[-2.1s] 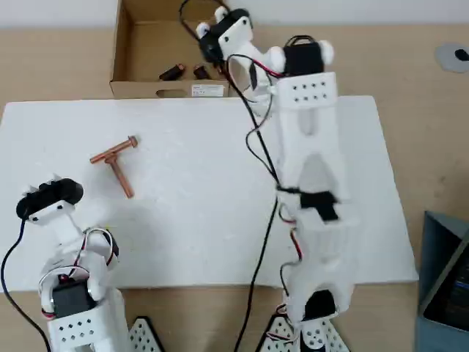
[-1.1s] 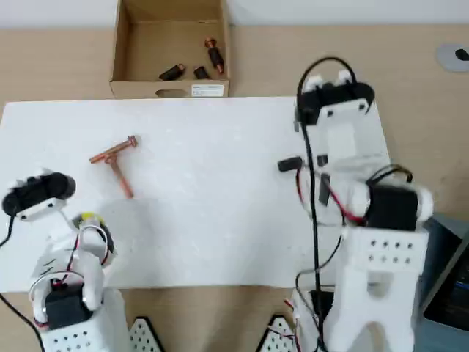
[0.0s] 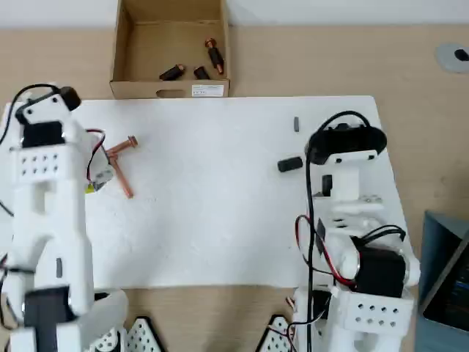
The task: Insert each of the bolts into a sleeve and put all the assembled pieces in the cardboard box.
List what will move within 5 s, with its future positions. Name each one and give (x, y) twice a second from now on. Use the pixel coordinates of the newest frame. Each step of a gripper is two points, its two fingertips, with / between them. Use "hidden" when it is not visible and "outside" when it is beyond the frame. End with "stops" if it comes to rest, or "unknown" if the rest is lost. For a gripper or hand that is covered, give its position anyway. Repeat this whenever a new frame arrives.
copper bolt: (119, 175) (119, 175) (120, 175) (121, 175) (107, 159) (105, 159) (106, 164) (114, 172) (136, 174) (147, 161) (163, 170)
black sleeve: (329, 186) (333, 186) (334, 186) (334, 186) (335, 187) hidden hidden hidden (254, 166) (217, 185) (206, 193)
left gripper: (88, 167)/(89, 190) (100, 155)/(96, 173) (111, 158)/(104, 172) (119, 163)/(110, 170) (109, 151)/(101, 158) (101, 140)/(103, 148) (95, 131)/(110, 139) (103, 163)/(115, 159) (125, 165)/(138, 161) (135, 156)/(148, 149) (150, 164)/(164, 158)
right gripper: (322, 188)/(336, 186) (326, 188)/(341, 187) (327, 188)/(341, 187) (327, 188)/(341, 187) (328, 189)/(343, 188) (330, 181)/(346, 180) (332, 170)/(350, 169) (309, 181)/(325, 177) (248, 174)/(263, 166) (212, 192)/(226, 181) (201, 199)/(213, 187)

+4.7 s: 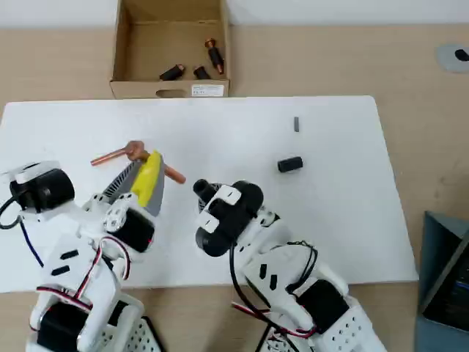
copper bolt: (155, 163) (168, 175) (170, 170) (164, 166) (162, 170) (171, 177) (186, 192) (202, 204) (204, 206) (234, 181) hidden
black sleeve: (207, 193) (206, 193) (199, 197) (197, 196) (198, 196) (198, 196) (200, 197) (201, 199) (201, 199) (230, 178) hidden
left gripper: (143, 158)/(156, 152) (155, 168)/(170, 163) (156, 164)/(171, 158) (150, 160)/(164, 154) (149, 165)/(161, 159) (158, 172)/(172, 166) (173, 184)/(188, 180) (179, 196)/(202, 196) (166, 186)/(196, 186) (92, 174)/(97, 175) (97, 216)/(105, 213)
right gripper: (202, 199)/(215, 188) (200, 199)/(213, 186) (194, 204)/(206, 189) (192, 203)/(205, 189) (193, 203)/(205, 189) (193, 203)/(205, 189) (194, 204)/(206, 190) (195, 206)/(207, 191) (195, 206)/(207, 191) (223, 185)/(237, 173) (229, 128)/(244, 120)

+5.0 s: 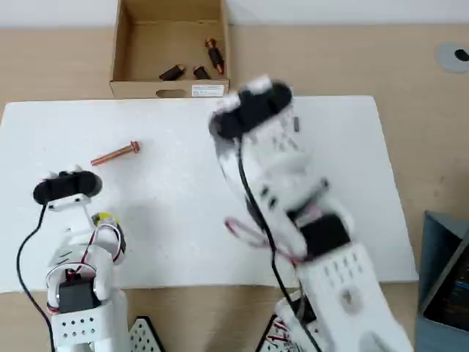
right gripper: (229, 128)/(244, 120) (204, 78)/(217, 70) (195, 71)/(208, 46) (195, 65)/(208, 33) (208, 62)/(220, 38) (220, 59)/(232, 43) (252, 63)/(265, 54) (273, 117)/(294, 107) (279, 154)/(305, 141) (277, 162)/(304, 146) (275, 158)/(301, 145)

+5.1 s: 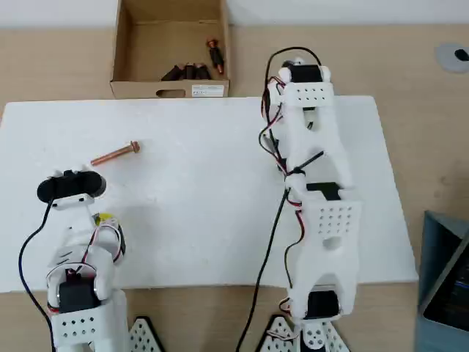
black sleeve: (290, 164) (290, 164) (290, 164) (290, 164) (291, 164) (292, 165) (292, 165) hidden hidden (328, 186) (326, 194)
left gripper: (97, 216)/(105, 213) (97, 216)/(105, 213) (97, 216)/(105, 213) (97, 216)/(105, 213) (97, 216)/(105, 213) (97, 216)/(105, 213) (97, 216)/(105, 213) (95, 213)/(103, 211) (93, 211)/(101, 209) (84, 203)/(91, 200) (82, 183)/(92, 186)
right gripper: (275, 157)/(300, 145) (277, 158)/(301, 147) (275, 152)/(301, 144) (275, 156)/(302, 155) (278, 158)/(302, 160) (282, 159)/(301, 163) (286, 160)/(300, 166) (296, 170)/(312, 175) (307, 179)/(323, 183) (316, 186)/(335, 187) (316, 193)/(335, 193)

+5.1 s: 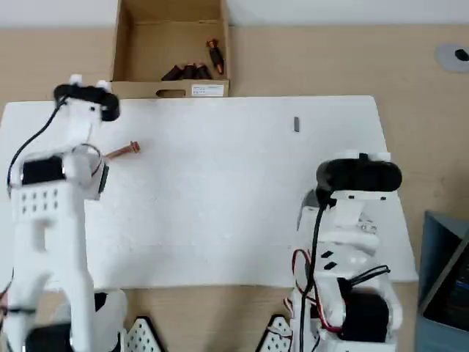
copper bolt: (116, 153) (116, 153) (116, 153) hidden hidden hidden (148, 160) (140, 201) (140, 209) (146, 203) (154, 200)
black sleeve: (325, 197) (326, 201) (325, 202) (325, 202) (325, 202) (325, 202) hidden hidden hidden hidden (203, 233)
left gripper: (82, 178)/(93, 183) (99, 152)/(112, 165) (111, 143)/(125, 154) (121, 138)/(133, 146) (131, 133)/(142, 139) (142, 129)/(153, 133) (146, 147)/(159, 150) (134, 185)/(150, 187) (132, 198)/(146, 198) (135, 195)/(150, 191) (141, 193)/(155, 187)
right gripper: (316, 194)/(334, 195) (317, 196)/(335, 197) (316, 196)/(334, 197) (316, 196)/(334, 197) (316, 196)/(334, 197) (315, 191)/(334, 191) (304, 189)/(322, 186) (274, 202)/(290, 197) (243, 217)/(257, 208) (215, 232)/(227, 220) (198, 241)/(209, 227)

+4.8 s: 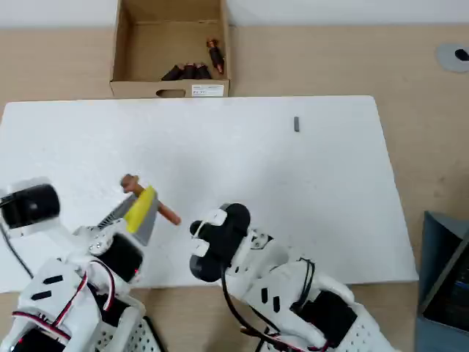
copper bolt: (150, 199) (159, 201) (168, 202) (177, 204) (179, 209) (181, 215) (185, 221) (191, 228) (197, 232) (202, 236) (206, 238)
left gripper: (137, 193)/(152, 187) (147, 192)/(161, 187) (156, 192)/(170, 187) (166, 191)/(179, 188) (166, 198)/(180, 195) (167, 205)/(181, 202) (171, 212)/(185, 209) (178, 218)/(192, 215) (180, 221)/(196, 219) (172, 217)/(194, 217) (152, 208)/(174, 208)

